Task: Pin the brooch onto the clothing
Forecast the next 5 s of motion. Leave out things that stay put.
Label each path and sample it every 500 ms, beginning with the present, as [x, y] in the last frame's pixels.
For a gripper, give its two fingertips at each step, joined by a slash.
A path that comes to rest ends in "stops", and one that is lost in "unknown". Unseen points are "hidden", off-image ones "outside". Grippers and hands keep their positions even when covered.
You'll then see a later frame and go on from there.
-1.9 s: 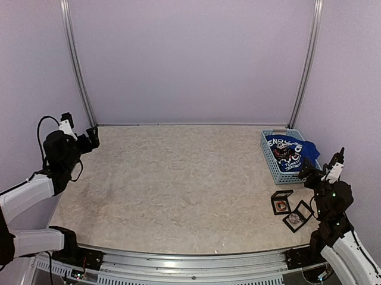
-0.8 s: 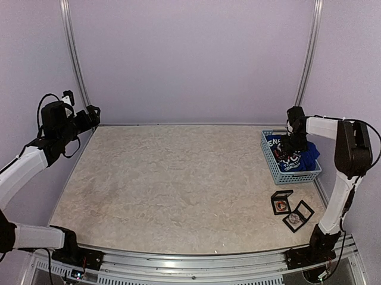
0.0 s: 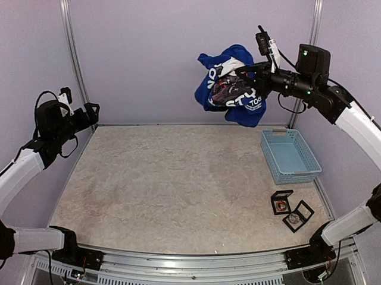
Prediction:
blue printed T-shirt: [231, 86] [190, 156] [176, 179] [182, 176] [193, 171] [181, 126] [185, 117] [185, 147] [184, 154] [183, 154] [184, 159]
robot's left gripper: [79, 115]/[98, 106] [86, 116]/[106, 108] [133, 173]/[154, 174] [138, 203]/[149, 205] [141, 176]/[142, 176] [115, 65]/[115, 65] [113, 97]/[114, 97] [135, 152]/[135, 152] [140, 152]/[140, 152] [138, 152]/[139, 152] [133, 162]/[133, 162]
robot's right gripper: [235, 73]/[236, 73] [193, 138]/[202, 136] [211, 166]/[224, 160] [210, 206]/[214, 204] [227, 160]/[228, 160] [238, 61]/[238, 61] [241, 86]/[241, 86] [223, 120]/[229, 119] [233, 141]/[248, 137] [223, 160]/[233, 160] [232, 166]/[232, 166]

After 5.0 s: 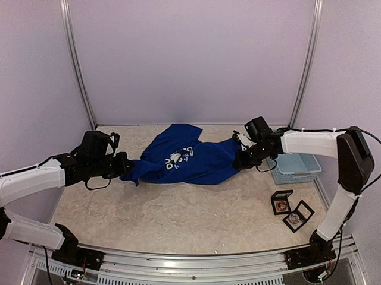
blue printed T-shirt: [185, 159] [181, 156] [178, 142] [176, 148] [166, 177] [173, 174] [171, 167] stops
robot's left gripper: [132, 165]/[132, 165] [121, 157]/[121, 157] [103, 45]/[104, 45] [109, 172]/[113, 170] [117, 166]/[129, 161] [131, 187]/[141, 186] [131, 171]/[141, 168] [146, 155]/[162, 156] [157, 211]/[166, 217] [149, 209]/[158, 215] [152, 214]/[153, 215]
robot's right gripper: [233, 166]/[233, 166] [234, 152]/[234, 152] [235, 44]/[235, 44] [234, 157]/[234, 157] [230, 152]/[231, 152] [238, 147]/[248, 144] [191, 191]/[194, 189] [195, 168]/[199, 167] [242, 172]/[248, 171] [238, 177]/[247, 175] [237, 170]/[250, 167]

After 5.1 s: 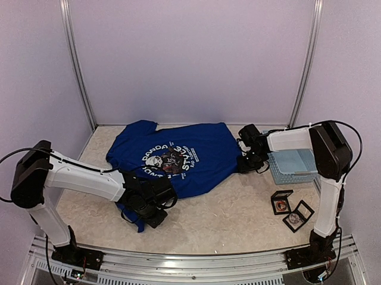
blue printed T-shirt: [170, 167] [174, 177] [184, 184] [186, 186] [186, 185] stops
robot's left gripper: [156, 218]/[156, 219] [165, 215]/[165, 215] [154, 232]/[156, 236] [145, 186]/[158, 190] [118, 204]/[127, 202] [103, 177]/[113, 173] [120, 190]/[129, 188] [113, 201]/[122, 198] [130, 198]/[139, 198] [128, 212]/[136, 212] [121, 187]/[132, 186]
robot's right gripper: [239, 170]/[248, 168] [250, 160]/[251, 160] [262, 183]/[267, 182] [247, 157]/[253, 156] [235, 158]/[237, 157] [229, 142]/[232, 141] [162, 195]/[163, 192] [172, 236]/[172, 235] [187, 200]/[188, 199] [212, 203]/[213, 203] [208, 179]/[211, 178]

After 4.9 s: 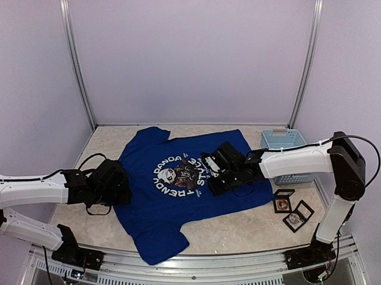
round red brooch with white back: [282, 204] [282, 204] hidden hidden hidden hidden hidden hidden hidden [269, 196] [212, 151]
robot's left gripper: [121, 194]/[132, 194] [120, 155]/[139, 152] [128, 155]/[149, 152] [131, 154]/[151, 151] [130, 153]/[151, 150] [131, 153]/[151, 150] [130, 153]/[150, 150] [130, 153]/[150, 150] [131, 154]/[151, 150] [132, 153]/[152, 150] [161, 150]/[176, 159]
robot's right gripper: [210, 188]/[212, 187] [226, 150]/[237, 145] [263, 187]/[275, 184] [276, 208]/[289, 208] [275, 201]/[287, 204] [275, 198]/[289, 201] [277, 199]/[285, 200] [281, 201]/[286, 202] [284, 200]/[284, 200] [268, 195]/[268, 195] [196, 143]/[196, 143]

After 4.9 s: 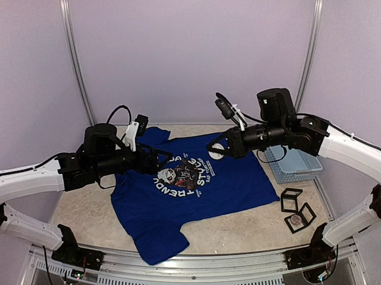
round red brooch with white back: [216, 151] [184, 150] [177, 148] [172, 147] [174, 153] [175, 154] [175, 156] [178, 163] [181, 169] [180, 163] [171, 144]
robot's left gripper: [155, 149]/[172, 155] [175, 152]/[177, 163] [176, 152]/[176, 153] [171, 151]/[171, 152] [173, 158]/[173, 158] [174, 158]/[174, 159] [172, 154]/[174, 166] [168, 150]/[172, 163] [173, 163]/[175, 174] [175, 167]/[175, 167] [167, 149]/[167, 150]
robot's right gripper: [207, 148]/[207, 148] [168, 147]/[168, 147] [165, 146]/[165, 145] [200, 140]/[202, 116] [183, 156]/[184, 148] [181, 158]/[181, 155] [180, 160]/[180, 159] [186, 167]/[186, 167] [187, 172]/[187, 172] [185, 172]/[185, 159] [184, 159]/[186, 147]

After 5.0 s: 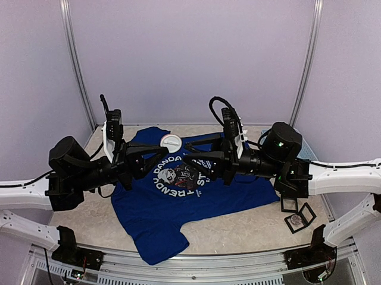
round red brooch with white back: [171, 143] [174, 143] [175, 147] [182, 159] [181, 166] [178, 166] [172, 157] [168, 150] [169, 142] [175, 147] [178, 157]
robot's left gripper: [167, 148]/[167, 149] [170, 148]/[170, 149] [170, 137]/[176, 158] [176, 144]/[179, 156] [179, 163]/[179, 164] [168, 151]/[172, 173] [162, 146]/[162, 160] [161, 148]/[160, 153] [164, 149]/[164, 149] [173, 145]/[173, 145] [175, 157]/[175, 158]
robot's right gripper: [184, 158]/[185, 147] [175, 149]/[175, 149] [179, 150]/[180, 149] [186, 160]/[186, 160] [186, 169]/[185, 169] [185, 170]/[185, 170] [171, 162]/[171, 162] [168, 156]/[168, 155] [169, 169]/[170, 146] [192, 136]/[194, 117] [181, 157]/[181, 152]

